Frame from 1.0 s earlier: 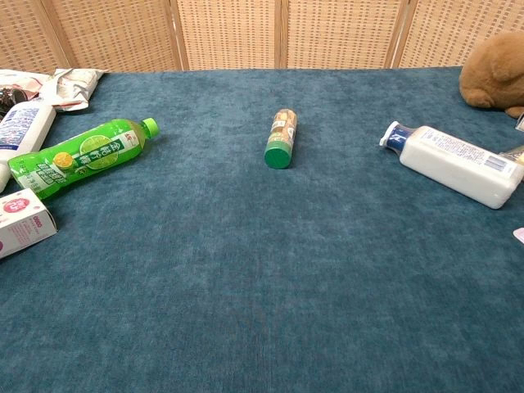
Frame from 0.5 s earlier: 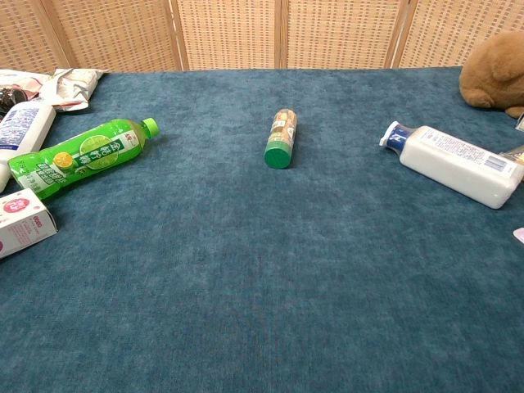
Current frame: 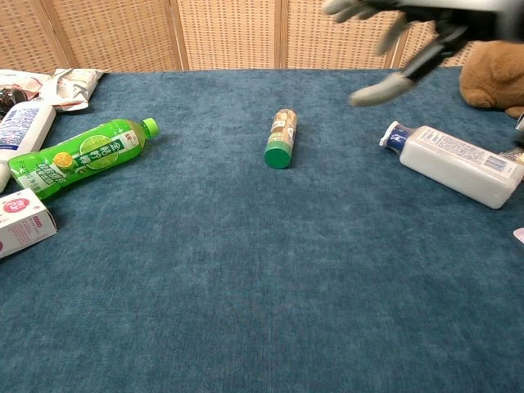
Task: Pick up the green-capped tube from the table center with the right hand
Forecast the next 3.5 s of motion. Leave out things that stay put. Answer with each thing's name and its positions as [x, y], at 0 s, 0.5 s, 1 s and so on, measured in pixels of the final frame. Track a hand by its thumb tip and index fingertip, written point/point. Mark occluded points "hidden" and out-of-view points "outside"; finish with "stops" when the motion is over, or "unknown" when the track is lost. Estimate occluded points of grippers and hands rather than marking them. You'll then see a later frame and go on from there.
green-capped spice tube: [281, 138] [281, 138] [284, 137] [306, 139] [333, 150] [345, 156] [352, 114] [367, 49]
five-fingered robot hand: [352, 100]/[325, 10] [259, 128]/[237, 70] [255, 162]/[235, 111] [282, 168]/[262, 120] [315, 166]/[300, 127] [327, 165]/[320, 143] [334, 119]/[330, 92] [349, 52]/[346, 16]

